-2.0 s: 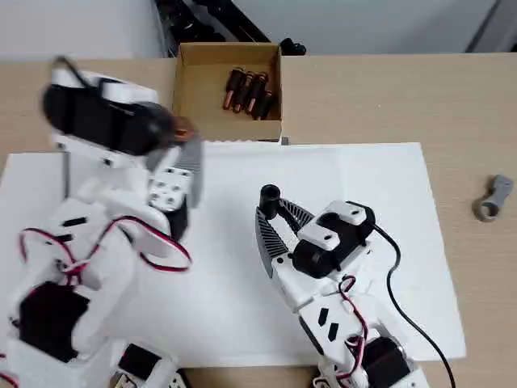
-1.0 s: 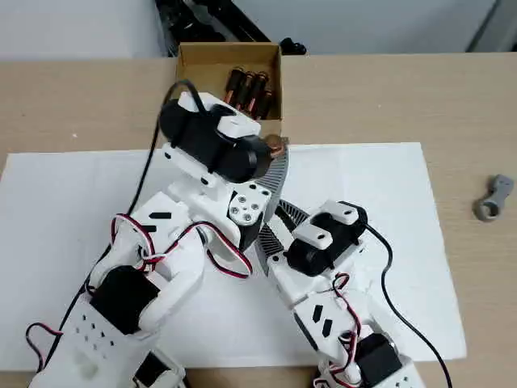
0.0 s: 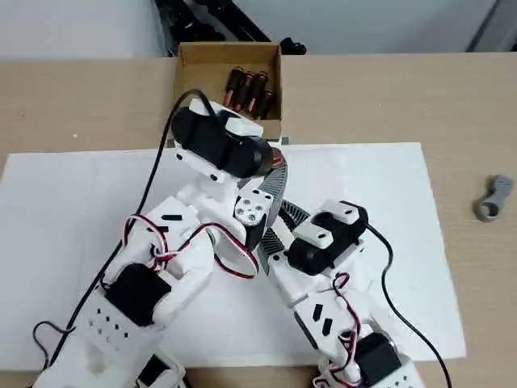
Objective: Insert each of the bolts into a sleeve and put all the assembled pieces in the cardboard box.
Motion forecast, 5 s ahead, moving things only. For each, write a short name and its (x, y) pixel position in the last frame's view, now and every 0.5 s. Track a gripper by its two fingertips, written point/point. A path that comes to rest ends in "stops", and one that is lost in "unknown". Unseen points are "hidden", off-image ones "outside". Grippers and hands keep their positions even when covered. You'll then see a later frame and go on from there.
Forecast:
copper bolt: (273, 167) (265, 195) (267, 191) (288, 141) (271, 108) (263, 81) (267, 75) (266, 86) hidden (272, 97) (272, 98)
black sleeve: hidden hidden (266, 194) (286, 143) (270, 108) (263, 82) (267, 78) hidden hidden hidden (271, 112)
left gripper: (267, 158)/(284, 162) (250, 168)/(281, 178) (213, 145)/(249, 155) (152, 148)/(161, 152) (98, 177)/(106, 177) (88, 205)/(96, 204) (94, 210)/(100, 209) (94, 210)/(100, 209) (94, 211)/(100, 210) (92, 215)/(105, 213) (97, 205)/(111, 204)
right gripper: (256, 210)/(276, 200) (256, 209)/(276, 200) (254, 199)/(275, 190) (273, 147)/(297, 140) (257, 111)/(280, 103) (251, 82)/(271, 74) (256, 82)/(275, 76) (255, 93)/(274, 88) (245, 93)/(273, 90) (248, 86)/(267, 85) (274, 137)/(283, 136)

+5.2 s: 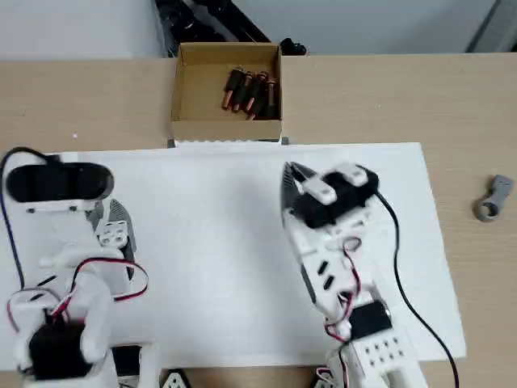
left gripper: (99, 200)/(113, 199) (69, 212)/(76, 210) (86, 238)/(92, 237) (89, 243)/(95, 242) stops
right gripper: (286, 163)/(292, 162) (332, 187)/(338, 188) (324, 222)/(330, 222) (322, 230)/(329, 229) stops

